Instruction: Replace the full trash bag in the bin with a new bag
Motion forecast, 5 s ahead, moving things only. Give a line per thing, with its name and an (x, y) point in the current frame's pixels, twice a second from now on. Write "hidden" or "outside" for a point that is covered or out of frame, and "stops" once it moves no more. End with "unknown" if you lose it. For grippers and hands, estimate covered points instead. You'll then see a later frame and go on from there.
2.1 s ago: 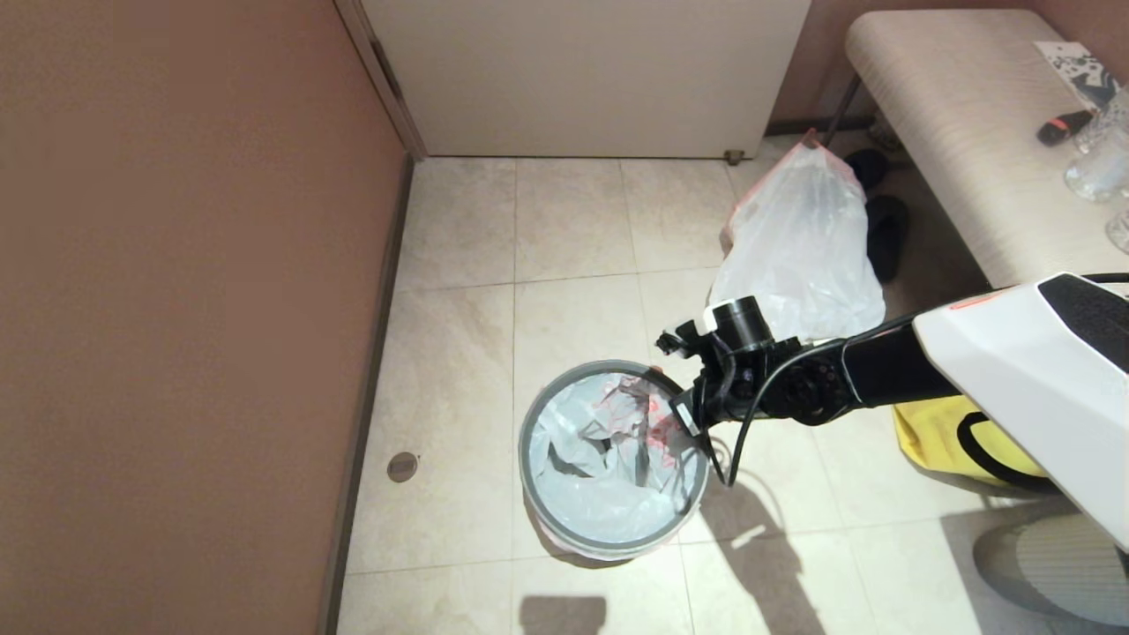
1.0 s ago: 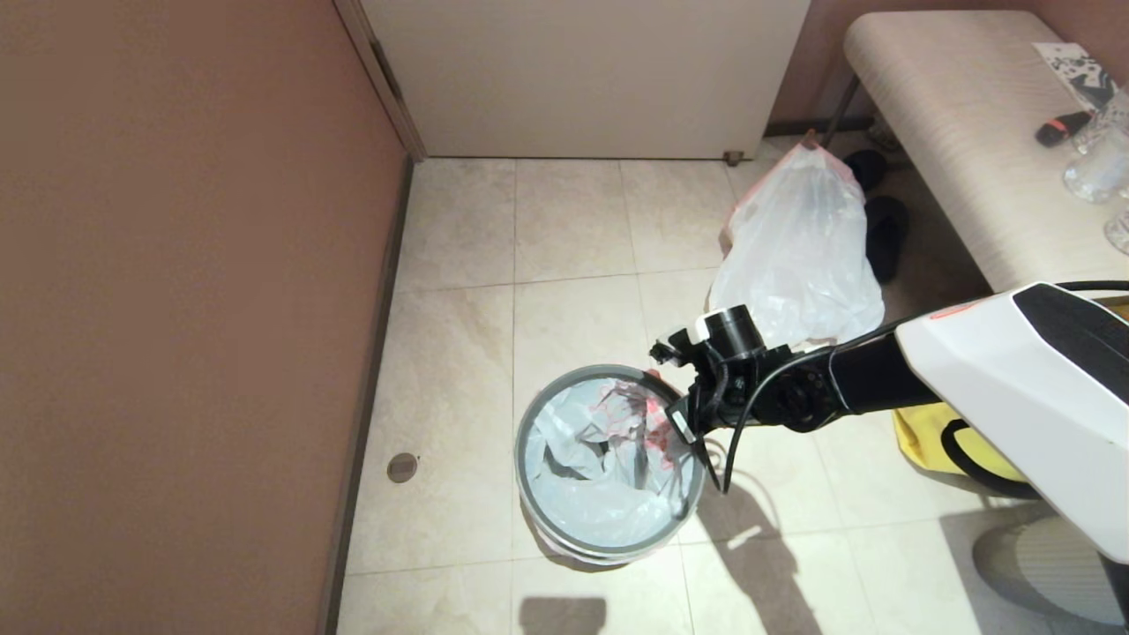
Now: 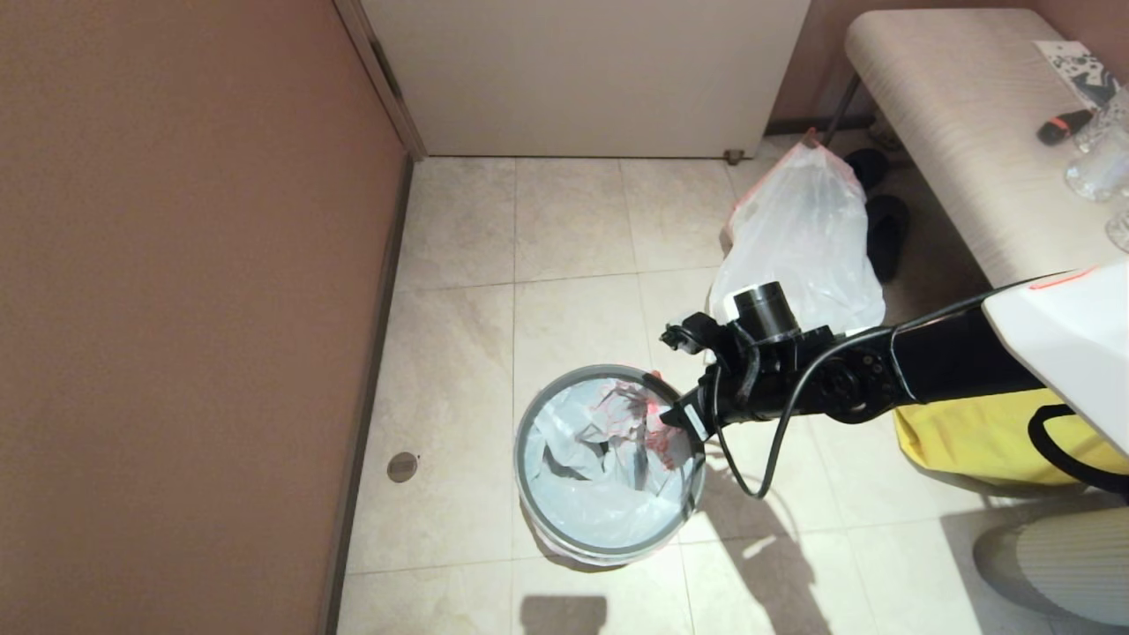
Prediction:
robot's left gripper: outside outside outside outside outside outside outside outside outside (357, 425) (472, 407)
robot's right gripper: (690, 399) (652, 407) (647, 406) (626, 443) (661, 427) (699, 369) (712, 370) (701, 380) (713, 380) (724, 393) (711, 417)

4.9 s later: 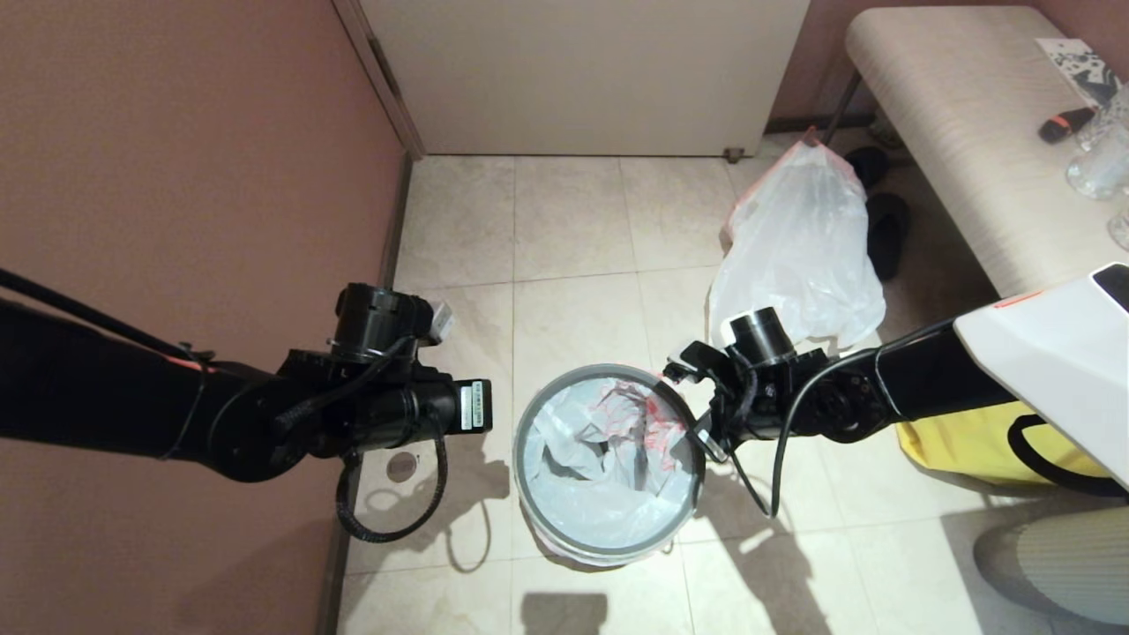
robot's left gripper: (470, 403) (475, 417) (483, 427) (504, 445) (507, 464) (508, 476) (520, 460) (524, 447) (514, 429) (503, 399) (442, 359)
robot's right gripper: (713, 415) (704, 429) (701, 437) (701, 439) (701, 438) (701, 439) (703, 435) (705, 423) (706, 414) (701, 410) (710, 348)

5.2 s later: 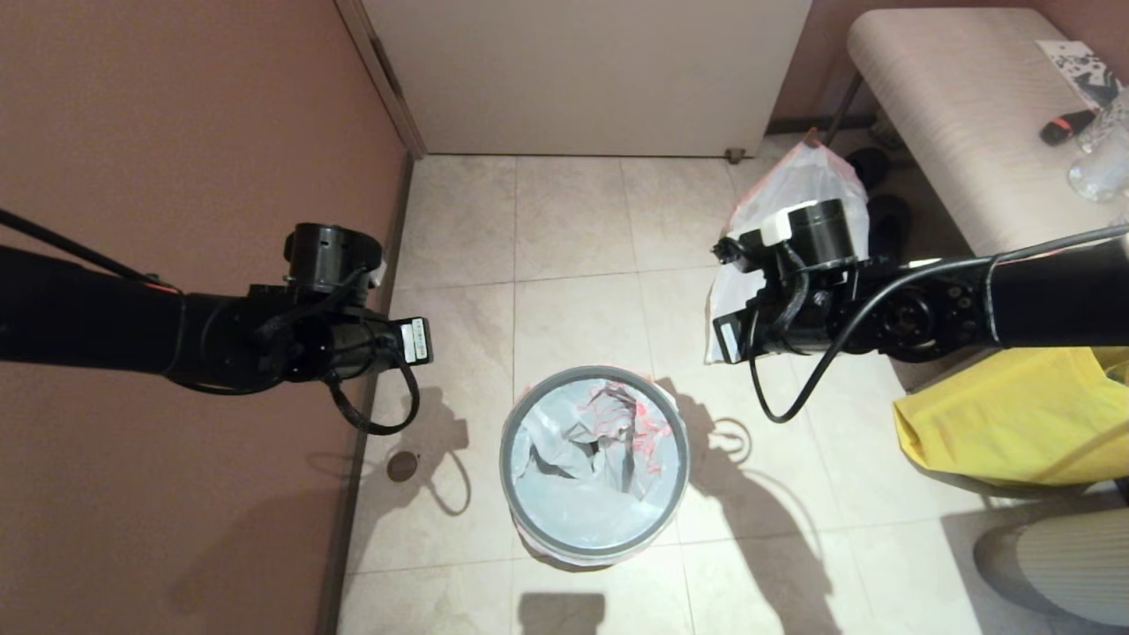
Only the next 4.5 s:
robot's left gripper: (398, 347) (341, 330) (242, 383) (11, 452) outside outside outside outside outside outside
robot's right gripper: (743, 324) (901, 331) (1080, 369) outside stops

